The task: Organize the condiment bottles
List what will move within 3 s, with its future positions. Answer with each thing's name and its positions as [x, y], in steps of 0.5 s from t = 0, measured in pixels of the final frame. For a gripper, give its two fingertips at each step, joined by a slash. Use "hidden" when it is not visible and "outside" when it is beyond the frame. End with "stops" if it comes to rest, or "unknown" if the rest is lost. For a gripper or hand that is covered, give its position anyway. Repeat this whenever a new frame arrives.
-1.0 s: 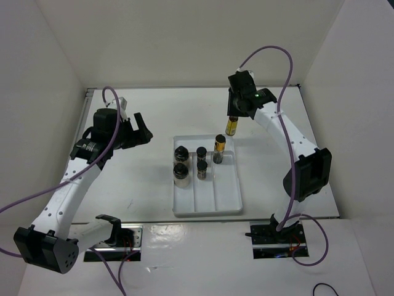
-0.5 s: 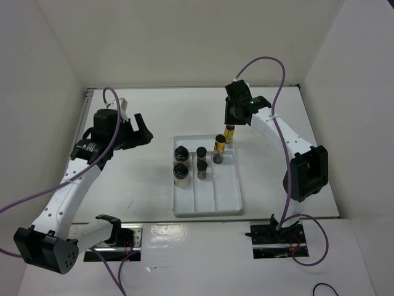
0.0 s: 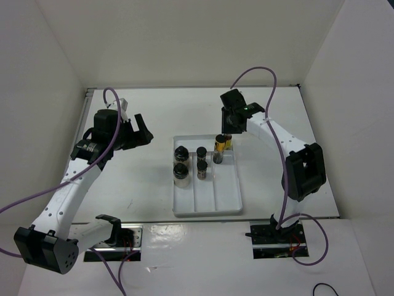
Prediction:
robot's left gripper: [133, 140]/[152, 136] [133, 140]/[152, 136] [134, 140]/[153, 136] [133, 140]/[152, 136] [131, 147]/[151, 143] [129, 147]/[149, 143] [127, 145]/[146, 141]
robot's right gripper: [225, 132]/[232, 132] [221, 131]/[234, 132] [215, 115]/[237, 116] [243, 94]/[266, 99] [253, 125]/[273, 133] [255, 120]/[275, 129] [255, 120]/[275, 129]

